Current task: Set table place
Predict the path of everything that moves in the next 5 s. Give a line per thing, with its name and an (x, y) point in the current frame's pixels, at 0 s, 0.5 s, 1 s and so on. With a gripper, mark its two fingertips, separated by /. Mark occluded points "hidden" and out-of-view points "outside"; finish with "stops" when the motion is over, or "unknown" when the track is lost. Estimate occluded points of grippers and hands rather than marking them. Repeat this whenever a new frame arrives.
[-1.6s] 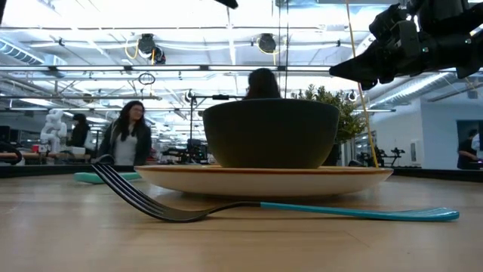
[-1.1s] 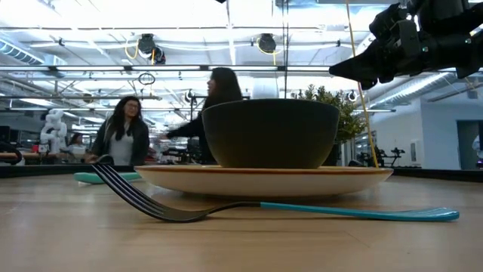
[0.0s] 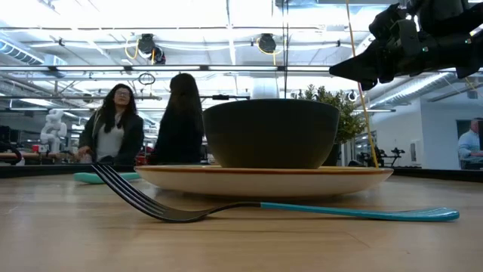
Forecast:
robot's left gripper: outside outside (147, 7)/(147, 7) (138, 22)/(138, 22) (125, 23)/(125, 23) (118, 48)/(118, 48) (107, 62)/(107, 62) (118, 67)/(117, 67) (115, 67)/(115, 67) (122, 72)/(121, 71) (125, 74)/(125, 74)
robot's right gripper: (330, 70)/(330, 70) (330, 70)/(330, 70) (330, 70)/(330, 70) (330, 72)/(330, 72) (330, 74)/(330, 74) (330, 74)/(330, 74) (330, 74)/(330, 74) (330, 74)/(330, 74) (330, 74)/(330, 74) (340, 32)/(340, 32) (328, 15)/(328, 15)

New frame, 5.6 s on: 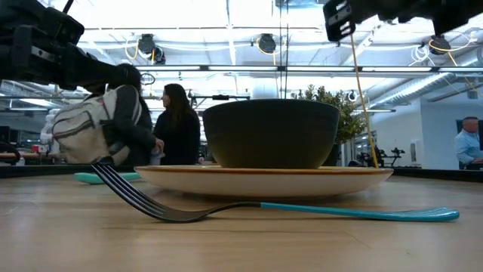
robot's left gripper: (127, 73)/(126, 72) (127, 73)/(126, 72) (127, 73)/(126, 73) (127, 74)/(126, 73) (127, 74)/(126, 73) (127, 70)/(126, 69) (128, 54)/(127, 53) (127, 69)/(126, 68) (127, 71)/(126, 70) stops
robot's right gripper: outside outside (369, 15)/(369, 15) (390, 84)/(390, 84) (349, 59)/(349, 60) (340, 45)/(340, 45) outside (320, 28)/(320, 28) (347, 76)/(347, 76) (338, 144)/(338, 144) (329, 127)/(327, 130)

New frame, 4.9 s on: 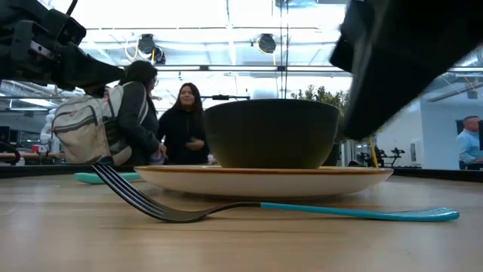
fork with teal handle: (275, 205) (275, 205) (275, 205) (274, 204) (273, 204) (272, 203) (265, 205) (264, 204) (265, 204) (263, 195) (250, 156)
dark grey bowl: (271, 133) (271, 133) (271, 133) (269, 133) (266, 134) (263, 134) (259, 136) stops
robot's left gripper: (126, 74)/(125, 73) (126, 74)/(125, 73) (126, 76)/(125, 75) (126, 78)/(125, 77) (126, 78)/(125, 77) (125, 81)/(124, 80) stops
robot's right gripper: (342, 136)/(342, 136) (320, 128)/(313, 138) (338, 209)/(329, 205) (328, 210)/(322, 205) (303, 199)/(302, 194) (289, 195)/(288, 192) (296, 239)/(294, 231) (304, 249)/(301, 241) (297, 243)/(297, 243) (285, 201)/(285, 201) (250, 139)/(250, 139)

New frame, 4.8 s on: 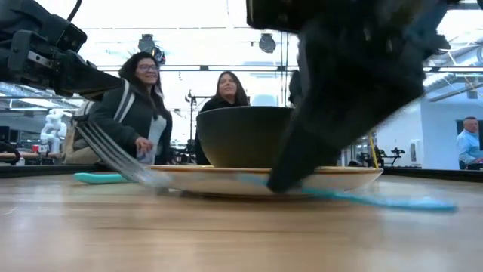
fork with teal handle: (258, 180) (237, 121) (241, 110) hidden hidden hidden hidden (337, 2) (336, 13) (333, 26) (339, 51)
robot's left gripper: (125, 83)/(123, 83) (125, 83)/(123, 83) (125, 83)/(123, 82) (125, 83)/(124, 82) (125, 83)/(124, 82) (125, 83)/(124, 82) (126, 79)/(124, 78) (128, 63)/(126, 62) (125, 83)/(124, 82) stops
robot's right gripper: (270, 181)/(270, 181) (256, 130)/(256, 130) (258, 114)/(258, 114) outside outside outside outside outside (321, 17)/(321, 17) (319, 14)/(319, 14) (334, 51)/(334, 51)

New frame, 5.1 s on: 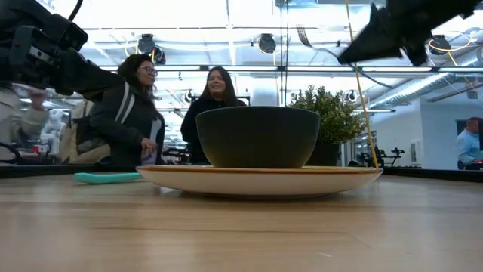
fork with teal handle: (343, 60) (358, 54) (383, 20) (369, 32) (360, 48) (361, 50) (354, 62) (341, 49) (339, 58) (337, 66) (337, 71)
robot's right gripper: (341, 62)/(341, 62) (359, 58)/(359, 58) (377, 2)/(377, 2) (365, 33)/(365, 33) (355, 57)/(355, 57) (360, 53)/(360, 53) (354, 63)/(354, 63) (336, 45)/(336, 45) (332, 41)/(332, 41) (333, 67)/(333, 67) (325, 66)/(325, 66)

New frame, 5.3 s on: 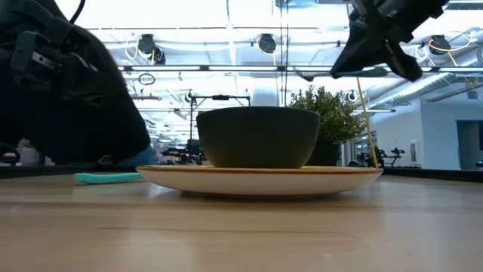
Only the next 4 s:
fork with teal handle: (337, 74) (339, 83) (341, 92) (342, 99) (344, 108) (349, 123) (350, 135) (352, 148) (349, 149)
robot's right gripper: (333, 76)/(333, 76) (325, 99)/(325, 99) (325, 106)/(325, 106) (329, 103)/(329, 103) (333, 121)/(333, 121) (344, 139)/(344, 139) (340, 149)/(340, 149) (337, 151)/(337, 151) (333, 151)/(333, 151)

